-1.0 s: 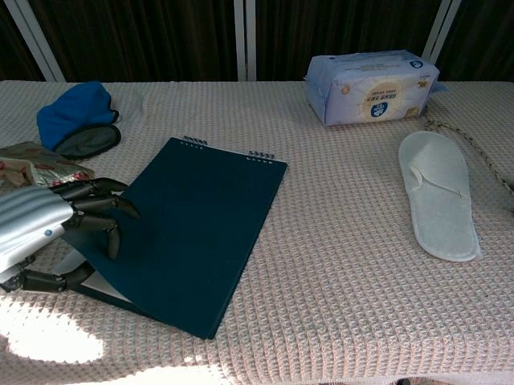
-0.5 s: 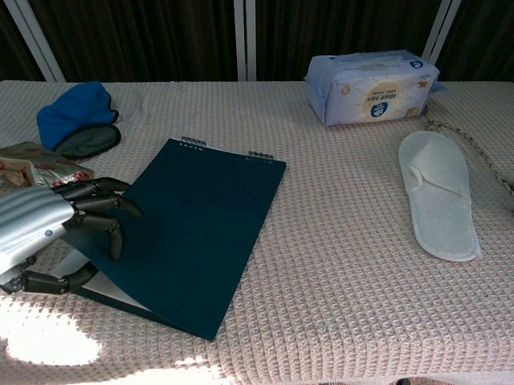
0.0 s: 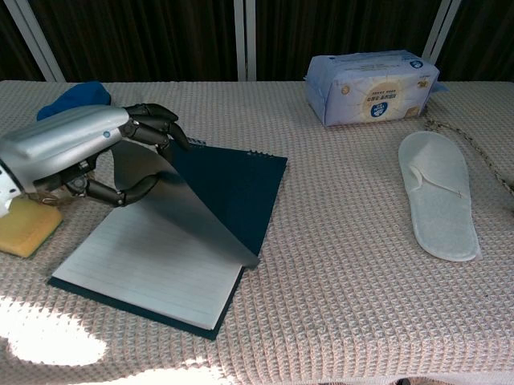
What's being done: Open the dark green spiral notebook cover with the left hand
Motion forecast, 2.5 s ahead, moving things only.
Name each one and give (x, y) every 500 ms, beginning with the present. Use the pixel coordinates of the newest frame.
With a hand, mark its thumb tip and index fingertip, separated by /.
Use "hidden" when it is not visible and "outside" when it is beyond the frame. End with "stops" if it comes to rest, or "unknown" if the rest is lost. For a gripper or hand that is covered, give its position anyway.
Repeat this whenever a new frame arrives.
dark green spiral notebook: (180, 231) (185, 209) (185, 185) (193, 200) (195, 205) (195, 205)
left robot hand: (156, 177)/(169, 160) (190, 95)/(199, 90) (156, 34)/(163, 27) (161, 19)/(164, 3) (173, 19)/(172, 0) outside

